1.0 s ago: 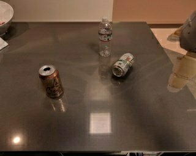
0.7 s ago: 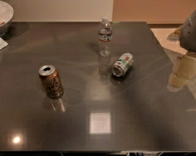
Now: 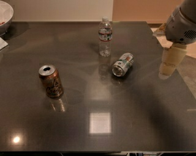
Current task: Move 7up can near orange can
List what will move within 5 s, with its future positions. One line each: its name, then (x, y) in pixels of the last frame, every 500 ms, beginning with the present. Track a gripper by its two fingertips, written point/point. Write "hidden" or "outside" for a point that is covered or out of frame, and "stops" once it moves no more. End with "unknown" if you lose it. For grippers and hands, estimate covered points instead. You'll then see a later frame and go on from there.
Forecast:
white and green 7up can: (123, 65) (123, 65) (123, 65) (123, 65) (123, 65) (123, 65) (121, 64) (120, 64) (115, 64) (104, 68) (92, 72)
robot gripper: (153, 34)/(162, 78) (140, 33)/(156, 72) (128, 35)/(150, 69) (118, 39)/(145, 68) (112, 43)/(142, 68) (111, 49)/(137, 68) (115, 58)/(130, 67) (115, 57)/(129, 66) (111, 57)/(125, 67) (100, 60)/(114, 71) (89, 64)/(103, 74)

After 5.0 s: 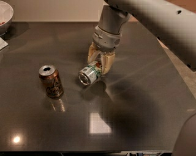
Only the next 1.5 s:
white and green 7up can: (92, 72) (84, 79) (79, 81) (75, 81)
robot gripper: (89, 64)/(103, 74) (81, 68)/(96, 79) (76, 71)/(91, 82) (73, 72)/(87, 83)

